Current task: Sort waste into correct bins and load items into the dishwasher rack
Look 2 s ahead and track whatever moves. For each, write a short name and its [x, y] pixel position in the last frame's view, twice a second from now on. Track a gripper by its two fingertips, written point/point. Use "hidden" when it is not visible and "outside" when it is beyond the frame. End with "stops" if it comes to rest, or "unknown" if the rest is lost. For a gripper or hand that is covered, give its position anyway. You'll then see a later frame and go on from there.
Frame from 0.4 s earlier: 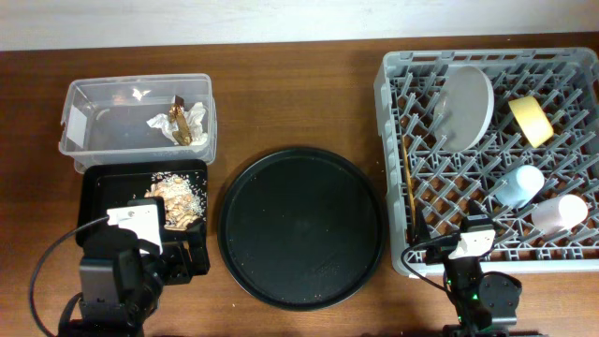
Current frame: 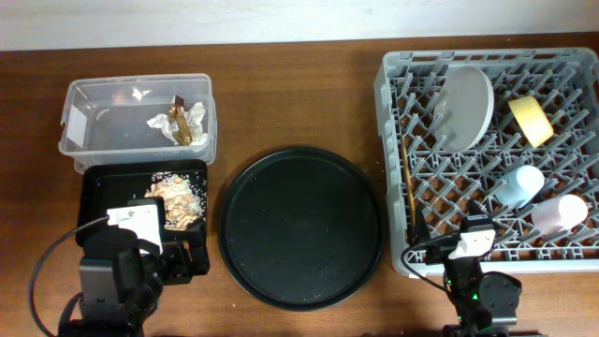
robot's left gripper: [149, 232]/[204, 227] [151, 236]/[203, 231] [164, 213]/[215, 216] stops

